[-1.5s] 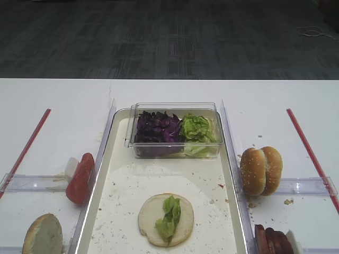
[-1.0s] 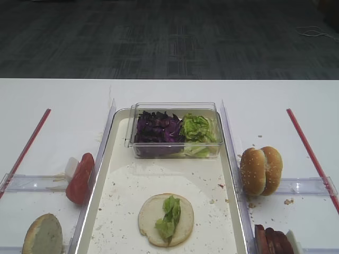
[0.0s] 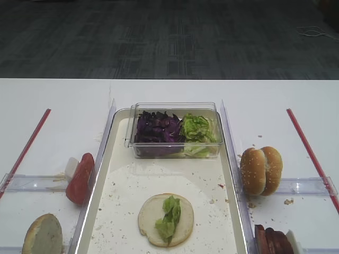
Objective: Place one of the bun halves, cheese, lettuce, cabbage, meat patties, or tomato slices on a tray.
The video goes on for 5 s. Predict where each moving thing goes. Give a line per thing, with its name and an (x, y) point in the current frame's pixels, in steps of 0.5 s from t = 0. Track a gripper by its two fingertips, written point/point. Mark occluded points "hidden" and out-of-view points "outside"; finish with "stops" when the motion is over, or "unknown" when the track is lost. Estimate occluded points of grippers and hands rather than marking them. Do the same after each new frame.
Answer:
black robot gripper: outside outside outside outside outside (13, 171)/(5, 161) (46, 170)/(28, 159) (78, 170)/(51, 158) (98, 174)/(67, 163) (98, 181)/(70, 172) (98, 182)/(71, 173)

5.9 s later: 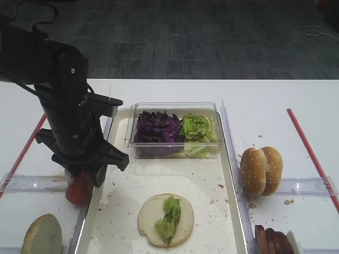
red tomato slices: (83, 177) (83, 177) (83, 177) (86, 167) (146, 183) (160, 183) (165, 191) (169, 201) (167, 207) (164, 211) (163, 215)
black robot gripper: (99, 187)/(71, 177) (90, 183)/(78, 179) (86, 180)/(82, 178) (89, 166)/(84, 164) (151, 183)/(147, 186) (166, 182)/(161, 186) (172, 190)/(167, 193) (175, 199)/(170, 202) (172, 205)/(168, 208) (170, 209)/(162, 211) (173, 210)/(152, 212)

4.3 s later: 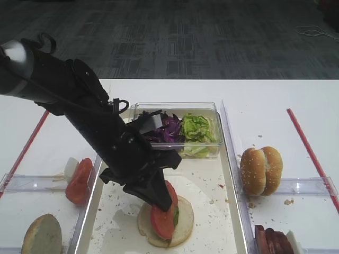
red tomato slices: (164, 210) (164, 214) stops
black robot gripper: (169, 208)/(165, 211) (172, 210)/(155, 211) (175, 211)/(145, 212) (174, 209)/(145, 210) (168, 205)/(140, 206) (176, 172)/(146, 173) (168, 140)/(137, 140) (100, 157)/(67, 146) (65, 149)/(35, 139) (6, 132)/(0, 124) outside

